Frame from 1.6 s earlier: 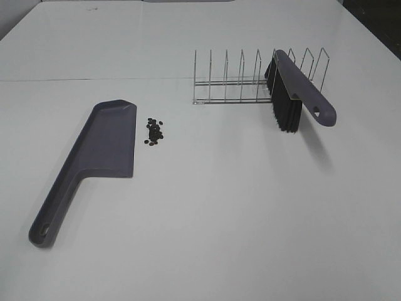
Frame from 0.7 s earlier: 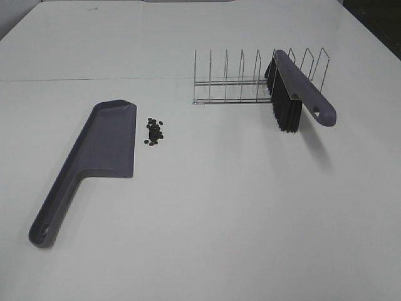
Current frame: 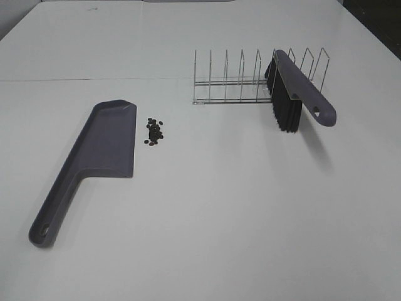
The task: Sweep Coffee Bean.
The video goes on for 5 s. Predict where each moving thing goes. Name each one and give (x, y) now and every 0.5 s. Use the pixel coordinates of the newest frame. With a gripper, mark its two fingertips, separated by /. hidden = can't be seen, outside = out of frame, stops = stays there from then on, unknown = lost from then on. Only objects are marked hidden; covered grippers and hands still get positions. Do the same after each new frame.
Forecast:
left gripper: outside outside outside outside outside outside outside outside outside (7, 140)/(46, 135) (26, 187)/(73, 183)

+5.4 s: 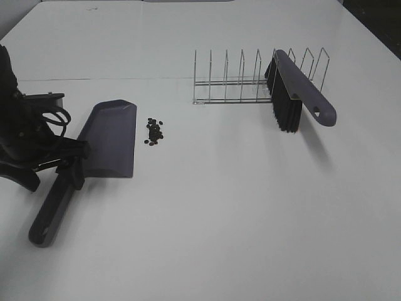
grey-purple dustpan: (93, 158) (93, 158) (89, 151) (85, 143) (82, 137) stops
left gripper: (35, 191)/(80, 189) (43, 197)/(85, 199) (42, 190)/(76, 192) (40, 181)/(67, 183) (39, 174)/(61, 177) stops
right gripper: outside outside outside outside outside outside outside outside (286, 42)/(326, 39) (279, 77)/(311, 74) (285, 89)/(309, 84)

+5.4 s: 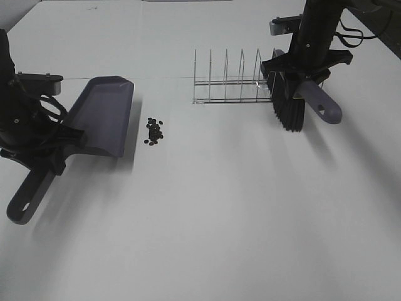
grey-purple dustpan: (81, 135) (80, 136) (78, 137) (79, 155) (80, 164) (81, 164) (81, 164) (82, 164) (82, 164) (79, 161) (70, 152)
grey-purple brush with black bristles: (298, 92) (302, 46) (305, 0) (278, 80) (263, 123) (244, 149) (200, 161) (155, 163) (120, 134) (146, 103) (192, 103)
pile of dark coffee beans: (154, 132) (154, 132) (154, 132) (154, 132) (154, 132) (154, 132) (137, 133) (108, 141) (97, 154) (95, 155) (86, 149)
left gripper: (37, 172)/(59, 175) (36, 172)/(58, 176) (34, 173)/(56, 176) (35, 188)/(57, 191) (37, 203)/(59, 206) (37, 204)/(59, 207) (38, 203)/(60, 207) (38, 203)/(60, 206) (39, 203)/(61, 206) (34, 199)/(57, 203) (21, 190)/(44, 194)
right gripper: (289, 99)/(308, 92) outside outside (258, 107)/(281, 97) (253, 132)/(272, 124) (235, 159)/(254, 149) (189, 172)/(208, 161) (143, 176)/(162, 163) (110, 146)/(131, 134) (140, 116)/(160, 103) (185, 112)/(204, 99)

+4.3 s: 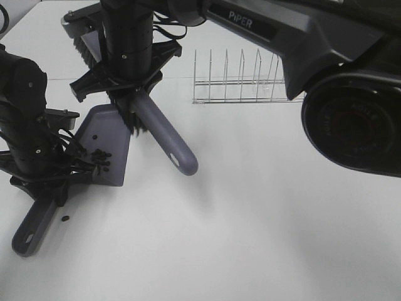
grey-purple dustpan: (82, 164) (73, 155) (55, 163) (23, 190) (5, 216) (0, 231) (0, 235) (0, 236) (0, 234) (0, 231) (0, 231)
grey-purple brush with black bristles: (130, 102) (177, 103) (208, 109) (219, 120) (222, 125) (216, 122) (200, 122) (195, 121) (193, 135) (151, 181) (87, 199)
pile of dark coffee beans: (98, 157) (89, 151) (72, 160) (42, 187) (21, 214) (14, 233) (16, 236) (18, 237) (20, 235) (23, 233) (24, 233)
left gripper: (39, 203)/(61, 206) (25, 193)/(48, 197) (8, 204)/(25, 208) outside outside outside (0, 298)/(0, 300) (0, 298)/(0, 300) (0, 296)/(0, 300) stops
right gripper: (125, 118)/(145, 104) (170, 114)/(189, 100) (198, 118)/(218, 104) (207, 130)/(227, 115) (209, 135)/(230, 121) (204, 133)/(225, 118) (197, 137)/(212, 121) (195, 136)/(205, 119) (193, 148)/(202, 130) (152, 199)/(163, 178) (86, 215)/(105, 194)

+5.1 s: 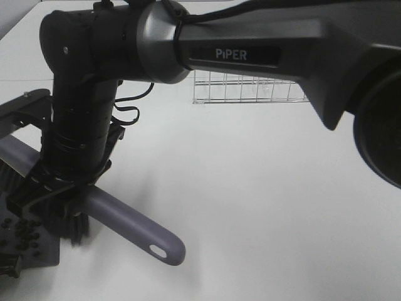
grey-purple dustpan: (0, 231) (1, 228) (21, 195) (64, 168) (85, 155) (86, 155) (86, 155) (82, 156) (68, 165) (36, 194) (4, 224)
grey-purple brush with black bristles: (70, 202) (71, 176) (158, 118) (210, 120) (212, 124) (190, 134) (182, 107) (207, 99) (234, 111) (208, 139) (183, 168)
pile of dark coffee beans: (24, 233) (26, 230) (46, 196) (82, 164) (101, 152) (102, 151) (100, 152) (95, 154) (83, 163) (51, 195) (20, 227)
left gripper: (0, 293)/(0, 299) (0, 291)/(0, 296) (3, 256)/(5, 261) (29, 213)/(46, 216) (43, 194)/(65, 198) (44, 193)/(66, 197) (44, 193)/(66, 197) (38, 193)/(60, 197) (27, 203)/(47, 207) (14, 242)/(25, 246) (2, 280)/(3, 285)
right gripper: (68, 216)/(89, 196) (71, 190)/(90, 169) (157, 130)/(171, 115) (205, 130)/(218, 116) (207, 134)/(219, 119) (186, 143)/(197, 128) (177, 117)/(192, 103) (200, 111)/(217, 96) (224, 124)/(243, 108) (196, 151)/(217, 135) (169, 178)/(190, 161)

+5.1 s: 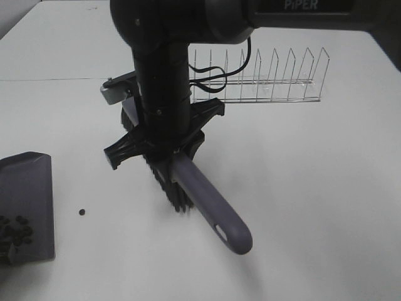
grey-purple dustpan: (0, 228) (0, 227) (0, 226) (38, 204) (75, 183) (104, 164) (110, 159) (114, 154) stops
grey-purple brush with black bristles: (179, 172) (116, 207) (53, 241) (138, 185) (224, 128) (289, 104) (310, 124) (309, 116) (301, 110) (294, 105) (292, 102)
pile of dark coffee beans: (16, 231) hidden hidden hidden hidden (116, 159) (123, 156) (127, 151) stops
left gripper: (0, 285)/(0, 290) (0, 287)/(2, 292) (0, 288)/(4, 293) (22, 259)/(33, 263) (44, 229)/(62, 233) (63, 205)/(86, 208) (70, 199)/(93, 202) (76, 191)/(97, 195) (74, 184)/(100, 187) (68, 174)/(101, 178) (64, 169)/(102, 173)
right gripper: (165, 182)/(187, 165) (102, 218)/(127, 198) (39, 254)/(68, 231) (124, 195)/(152, 177) (210, 137)/(235, 123) (275, 112)/(299, 101) (296, 132)/(319, 120) (297, 123)/(319, 112) (290, 118)/(312, 107) (285, 113)/(307, 103) (283, 110)/(305, 100)

